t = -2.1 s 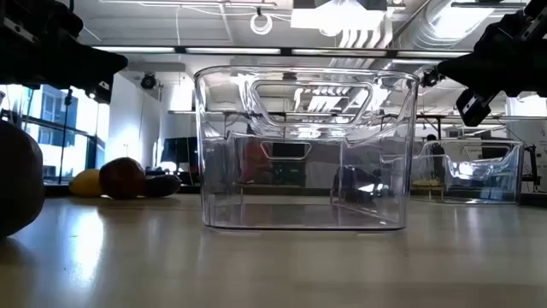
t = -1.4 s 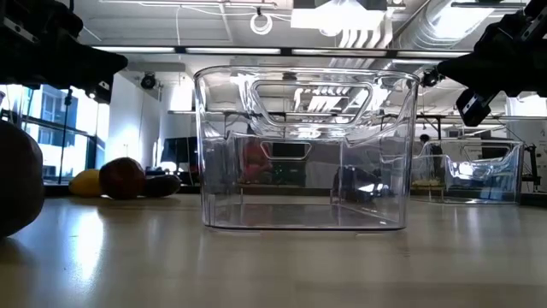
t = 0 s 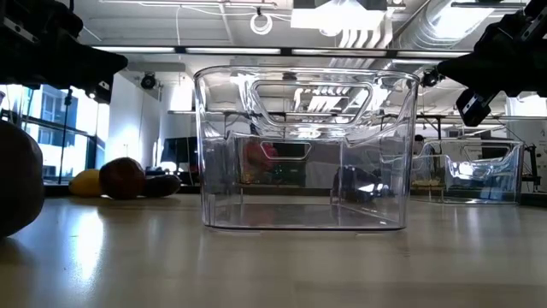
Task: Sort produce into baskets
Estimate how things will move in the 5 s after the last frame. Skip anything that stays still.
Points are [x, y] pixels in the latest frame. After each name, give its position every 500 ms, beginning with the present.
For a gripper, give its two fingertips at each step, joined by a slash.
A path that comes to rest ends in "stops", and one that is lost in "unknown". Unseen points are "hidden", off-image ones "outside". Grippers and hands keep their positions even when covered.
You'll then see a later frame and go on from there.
robot's left gripper: [125, 63]/[125, 63] [125, 63]/[125, 63] [125, 63]/[125, 63] [125, 63]/[125, 63] outside [133, 44]/[136, 31] [132, 109]/[151, 99] [125, 148]/[149, 142] [116, 148]/[139, 145] [109, 150]/[145, 144] [102, 165]/[139, 164]

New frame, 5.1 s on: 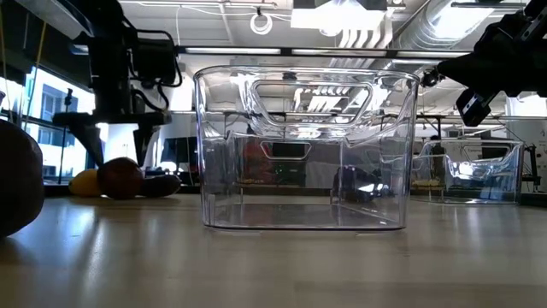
red apple: [121, 178] [118, 178] [115, 178] [142, 178] [177, 179] [176, 179] [176, 179] [176, 179] [176, 179] [181, 168] [206, 112]
robot's left gripper: [102, 166]/[139, 167] [101, 173]/[138, 175] [99, 173]/[136, 177] [120, 169]/[149, 168] [188, 93]/[203, 83] [187, 104]/[199, 97] [190, 120]/[198, 118] [176, 157]/[188, 158] [176, 160]/[193, 155] [167, 179]/[182, 181] [166, 188]/[180, 191]

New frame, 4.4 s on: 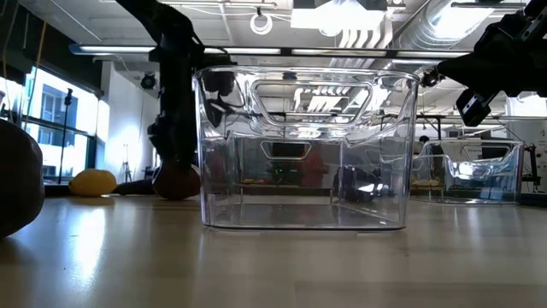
red apple: [176, 179] [201, 123] [227, 67] [248, 65] [264, 143] [270, 175] stops
robot's left gripper: [169, 173]/[184, 174] [166, 191]/[182, 196] [196, 118]/[216, 103] [255, 84]/[280, 44] [284, 109]/[309, 54] [233, 20]/outside outside [195, 9]/outside stops
robot's right gripper: [439, 71]/[439, 71] [439, 71]/[439, 71] [439, 71]/[439, 71] [439, 71]/[439, 71] [439, 71]/[439, 71] [438, 71]/[438, 71] outside [358, 22]/[358, 22] [437, 72]/[437, 72] [476, 69]/[481, 77] outside

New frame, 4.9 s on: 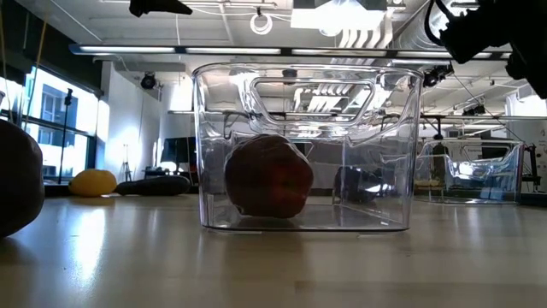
dark red apple: hidden hidden hidden hidden hidden [305, 64] [303, 79] hidden hidden hidden hidden
robot's left gripper: [193, 13]/outside [193, 12]/outside [193, 12]/outside [194, 12]/outside outside outside outside outside outside [81, 39]/outside [69, 109]/outside
robot's right gripper: [538, 68]/outside outside outside outside outside [282, 46]/[306, 85] [274, 80]/[302, 111] [265, 70]/[301, 111] [341, 13]/[366, 54] outside/[419, 41] [386, 29]/[417, 71]

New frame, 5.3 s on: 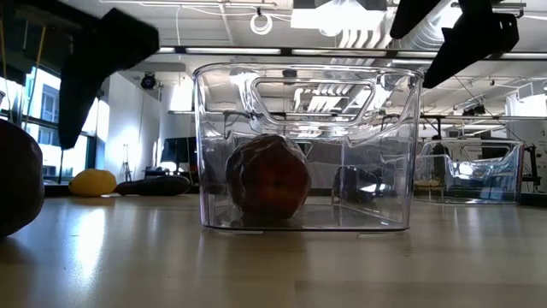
dark red apple: [14, 178] [25, 178] [32, 179] [39, 180] [44, 181] hidden [315, 33] [339, 148] [330, 180] [325, 181] [323, 181]
robot's left gripper: [64, 152]/outside [91, 169]/outside [95, 195]/outside [81, 224]/outside [102, 154]/[38, 145] [275, 31]/[271, 7] [328, 64]/[342, 41] [328, 53]/[341, 4] outside [211, 39]/[219, 16] [228, 54]/[239, 33]
robot's right gripper: [392, 44]/[424, 89] [391, 38]/[423, 88] [392, 38]/[423, 88] [392, 38]/[423, 88] [389, 21]/[419, 77] outside/[419, 26] outside/[408, 24] outside/[392, 8] outside/[353, 19] [317, 80]/[349, 101] [328, 146]/[361, 156]

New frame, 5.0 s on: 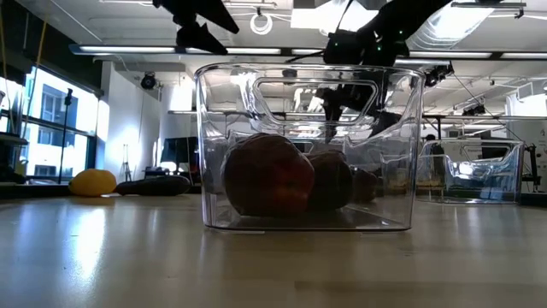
dark red apple: [356, 184] [356, 184] [356, 184] [357, 184] [359, 184] [360, 184] [343, 129] [286, 94] hidden hidden hidden
robot's left gripper: [228, 54]/[239, 33] [232, 50]/[245, 27] [235, 46]/[249, 20] [234, 47]/[250, 20] [235, 46]/[250, 18] [235, 46]/[250, 18] [226, 8]/outside outside outside outside outside
robot's right gripper: [328, 146]/[361, 156] [329, 160]/[356, 164] [333, 162]/[358, 163] [339, 177]/[361, 180] [344, 205]/[364, 204] [341, 205]/[364, 204] [332, 148]/[347, 154] [267, 81]/[282, 113] [256, 58]/[267, 97] outside/[288, 6] outside

